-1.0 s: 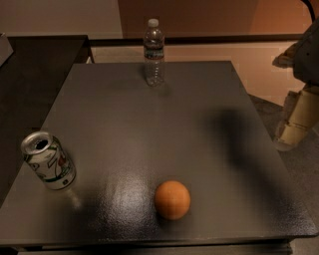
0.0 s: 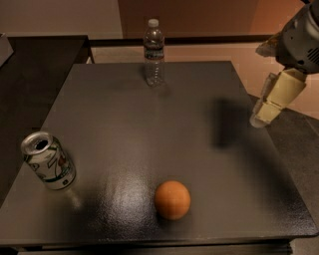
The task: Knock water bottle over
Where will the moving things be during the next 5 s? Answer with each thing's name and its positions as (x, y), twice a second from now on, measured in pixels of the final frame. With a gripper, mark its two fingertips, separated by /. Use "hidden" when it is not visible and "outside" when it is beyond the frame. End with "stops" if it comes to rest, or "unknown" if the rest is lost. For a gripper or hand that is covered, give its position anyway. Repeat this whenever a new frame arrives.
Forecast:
clear plastic water bottle: (154, 54) (154, 54) (154, 54) (154, 54) (154, 54) (154, 54) (154, 54) (153, 53) (152, 52) (162, 52) (175, 52)
robot gripper: (256, 123)/(258, 51) (231, 105)/(242, 42) (204, 93)/(225, 38) (185, 80)/(210, 39) (168, 68)/(192, 42) (155, 64)/(175, 42) (142, 60)/(159, 40) (139, 54)/(153, 41) (137, 48)/(147, 42) (148, 48)/(156, 41) (159, 53)/(164, 44)

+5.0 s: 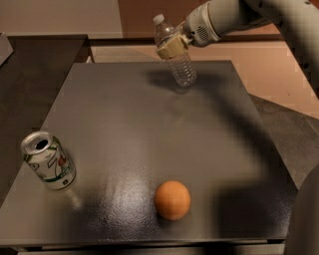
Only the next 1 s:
clear plastic water bottle: (175, 52) (181, 65) (182, 79)
robot gripper: (159, 53)/(164, 44) (165, 70)/(169, 57) (168, 87)/(172, 73)

